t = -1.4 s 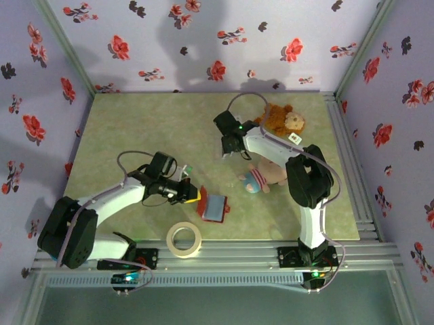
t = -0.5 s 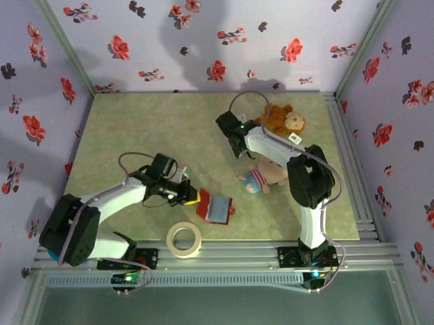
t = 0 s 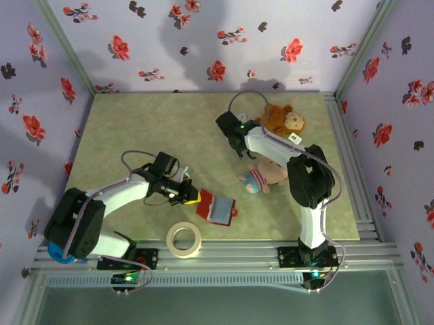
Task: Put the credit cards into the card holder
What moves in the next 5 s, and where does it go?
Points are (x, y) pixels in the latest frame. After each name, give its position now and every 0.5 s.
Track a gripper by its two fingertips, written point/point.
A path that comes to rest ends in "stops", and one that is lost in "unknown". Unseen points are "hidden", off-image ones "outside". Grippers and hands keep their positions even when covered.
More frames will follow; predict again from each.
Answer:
red card holder: (216, 208) (216, 208) (216, 208) (218, 205) (222, 198) (224, 197) (225, 197) (225, 197) (226, 196) (224, 196) (219, 194)
teal credit card: hidden hidden hidden hidden hidden (219, 174) (209, 179) (226, 189) (244, 198) (235, 197) (223, 193)
robot's left gripper: (200, 200)/(200, 200) (199, 200)/(199, 200) (198, 200)/(199, 200) (201, 197)/(201, 197) (203, 191)/(203, 191) (193, 194)/(201, 189) (194, 180)/(201, 176) (194, 180)/(201, 176) (197, 184)/(204, 179) (198, 188)/(205, 183) (201, 184)/(205, 181)
robot's right gripper: (248, 141)/(257, 138) (250, 139)/(255, 137) (249, 138)/(251, 137) (246, 136)/(246, 136) (238, 149)/(239, 149) (222, 180)/(222, 180) (214, 183)/(214, 183) (240, 176)/(240, 176) (250, 199)/(250, 199) (240, 196)/(240, 196) (227, 193)/(227, 193)

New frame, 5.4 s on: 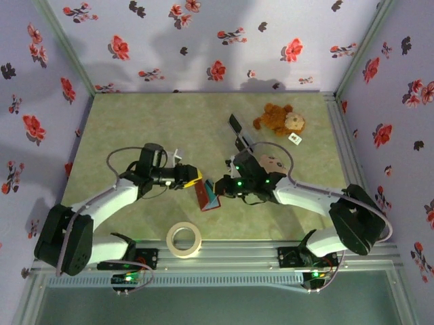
red card holder: (207, 195) (206, 199) (205, 202) (203, 206) (205, 205) (205, 206) (206, 206) (208, 205) (211, 204) (211, 206) (214, 207)
teal credit card: (210, 191) (208, 193) (205, 195) (203, 197) (205, 198) (205, 197) (204, 194) (204, 189) (203, 184) stops
robot's left gripper: (198, 179)/(202, 176) (180, 184)/(184, 181) (180, 195)/(182, 193) (184, 192)/(184, 192) (185, 182)/(186, 181) (196, 198)/(199, 196) (196, 197)/(201, 194) (198, 189)/(200, 186) (198, 183)/(198, 182) stops
robot's right gripper: (215, 190)/(215, 190) (202, 194)/(202, 194) (199, 202)/(199, 202) (210, 197)/(210, 197) (212, 196)/(212, 196) (211, 196)/(211, 196) (209, 194)/(209, 194) (207, 189)/(207, 189) (209, 187)/(209, 187) (206, 187)/(206, 187) (203, 189)/(203, 189)

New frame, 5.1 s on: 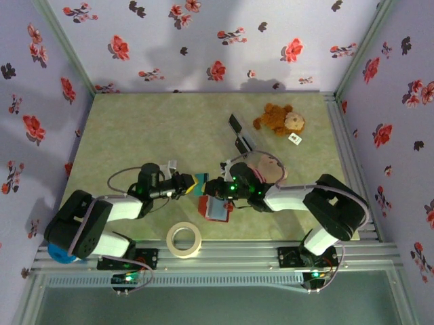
red card holder: (214, 207) (214, 207) (208, 207) (209, 199) (210, 191) (212, 181) (216, 181) (220, 179) (219, 179) (216, 179) (207, 181)
teal credit card: (200, 184) (199, 184) (184, 176) (190, 182) (195, 189) (193, 193) (200, 183) (202, 182) (201, 183) (198, 183) (195, 179)
robot's left gripper: (198, 182)/(199, 181) (196, 180)/(196, 180) (181, 173)/(181, 172) (184, 184)/(184, 184) (189, 185)/(189, 185) (190, 189)/(190, 189) (198, 179)/(198, 179) (199, 179)/(199, 179) (198, 180)/(198, 180) (195, 182)/(196, 181) (190, 175)/(191, 174)
robot's right gripper: (203, 189)/(203, 190) (200, 189)/(206, 192) (192, 189)/(199, 192) (191, 188)/(199, 191) (194, 177)/(202, 179) (196, 168)/(203, 170) (197, 162)/(205, 163) (219, 159)/(228, 161) (230, 179)/(242, 179) (225, 178)/(233, 178) (217, 180)/(219, 180)

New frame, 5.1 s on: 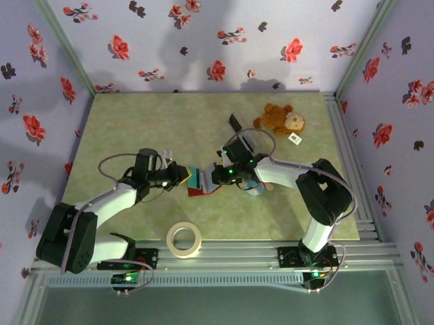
teal credit card: (195, 178) (195, 186) (195, 186) (196, 186) (197, 186) (198, 185) (199, 184) (200, 183) stops
robot's left gripper: (191, 174)/(191, 174) (192, 183)/(192, 182) (192, 183)/(192, 183) (193, 183)/(193, 182) (195, 182)/(195, 181) (196, 179)/(196, 178) (196, 181)/(196, 181) (197, 180)/(197, 180) stops
robot's right gripper: (214, 180)/(215, 180) (212, 182)/(220, 183) (217, 178)/(227, 179) (215, 171)/(222, 173) (219, 175)/(222, 175) (221, 178)/(222, 178) (220, 178)/(222, 179) (220, 179)/(222, 180) (219, 179)/(222, 180) (218, 179)/(221, 180) (216, 178)/(221, 180)

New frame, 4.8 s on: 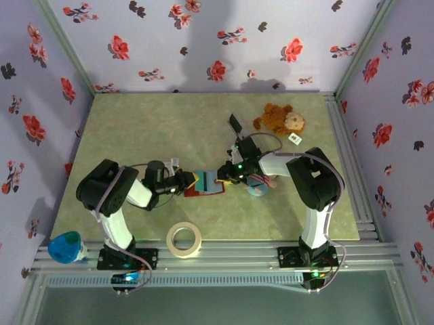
robot's left gripper: (198, 178)/(198, 178) (200, 177)/(200, 177) (199, 176)/(199, 176) (196, 175)/(197, 175) (195, 176)/(195, 176) (195, 178)/(195, 178) (196, 179)/(196, 178) (198, 177)/(199, 176) (199, 180)/(204, 177) (195, 185)/(201, 182) (197, 189)/(203, 186)
robot's right gripper: (217, 179)/(221, 180) (215, 180)/(219, 181) (211, 182)/(214, 183) (206, 184)/(209, 185) (200, 182)/(207, 185) (205, 174)/(213, 177) (213, 176)/(215, 176) (213, 177)/(214, 177) (213, 179)/(214, 179) stops

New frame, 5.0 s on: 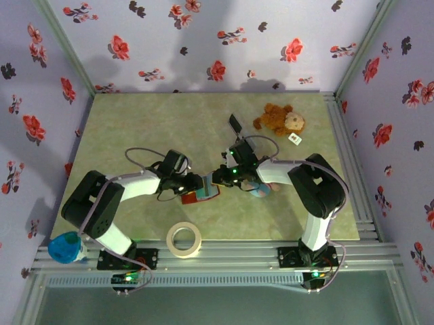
red card holder: (200, 190) (199, 193) (198, 194) (198, 194) (204, 194) (208, 196) (211, 197) stops
teal credit card: (202, 188) (199, 191) (202, 192) (204, 192) (209, 193) (216, 195) (219, 196) (220, 196) stops
robot's left gripper: (197, 189)/(203, 186) (194, 193)/(202, 190) (197, 194)/(202, 192) (201, 194)/(208, 191) (204, 194)/(212, 190) (212, 196)/(214, 195) (214, 197)/(215, 197) stops
robot's right gripper: (212, 182)/(214, 182) (213, 183)/(219, 184) (214, 188)/(216, 188) (213, 189)/(215, 189) (214, 190)/(220, 191) (217, 187)/(226, 187) (228, 194)/(237, 193) (225, 199)/(230, 200) (225, 203)/(229, 204) stops

